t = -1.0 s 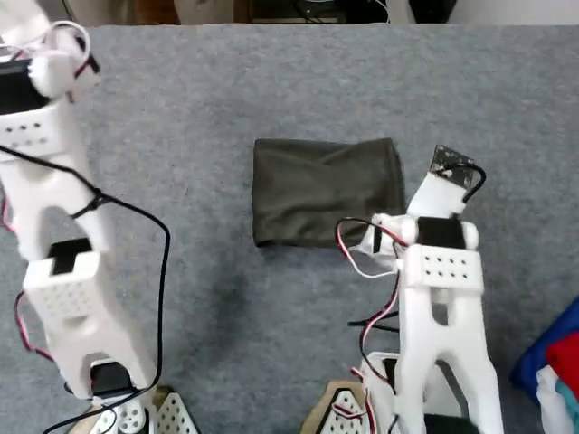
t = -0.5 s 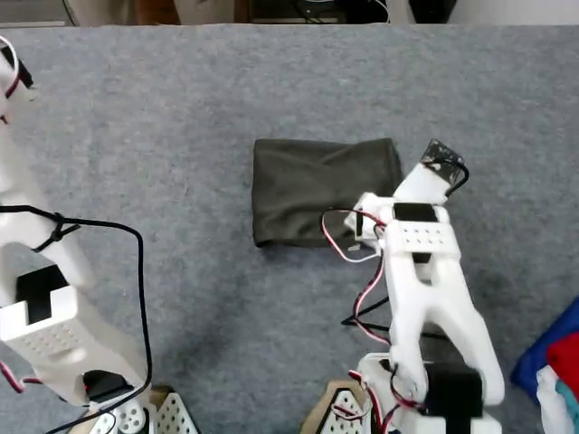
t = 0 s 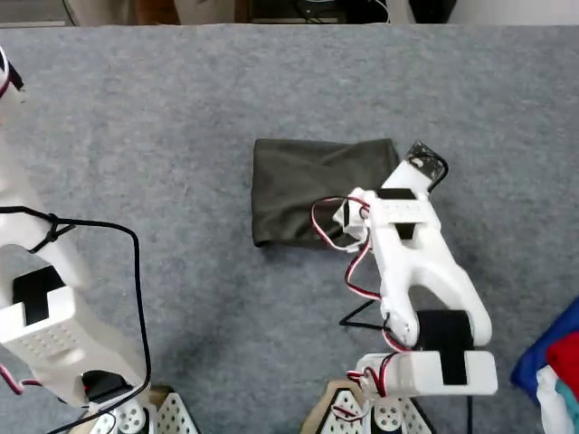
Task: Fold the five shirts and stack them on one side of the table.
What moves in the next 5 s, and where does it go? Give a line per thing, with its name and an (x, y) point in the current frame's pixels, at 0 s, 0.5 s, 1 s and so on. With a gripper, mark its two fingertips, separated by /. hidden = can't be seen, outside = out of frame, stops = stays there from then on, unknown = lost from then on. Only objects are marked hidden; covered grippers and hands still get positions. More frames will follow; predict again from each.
dark olive folded shirt: (327, 193) (327, 193) (419, 203) (543, 303) hidden hidden hidden (574, 340) hidden (574, 340) (574, 340)
right gripper: (365, 221)/(375, 210) (366, 218)/(372, 211) (458, 221)/(464, 217) outside outside outside outside outside (546, 316)/(554, 324) (433, 238)/(441, 241) (398, 248)/(405, 249)

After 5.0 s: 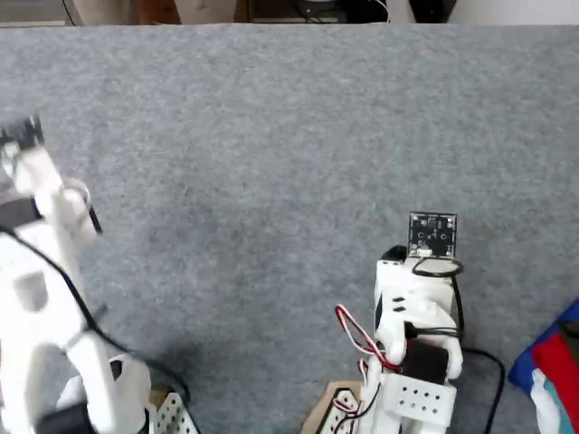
left gripper: (61, 201)/(52, 201) (116, 280)/(109, 280) (125, 297)/(118, 297) (128, 304)/(121, 304) stops
right gripper: (398, 248)/(405, 249) (390, 267)/(398, 267) (383, 291)/(391, 291) stops

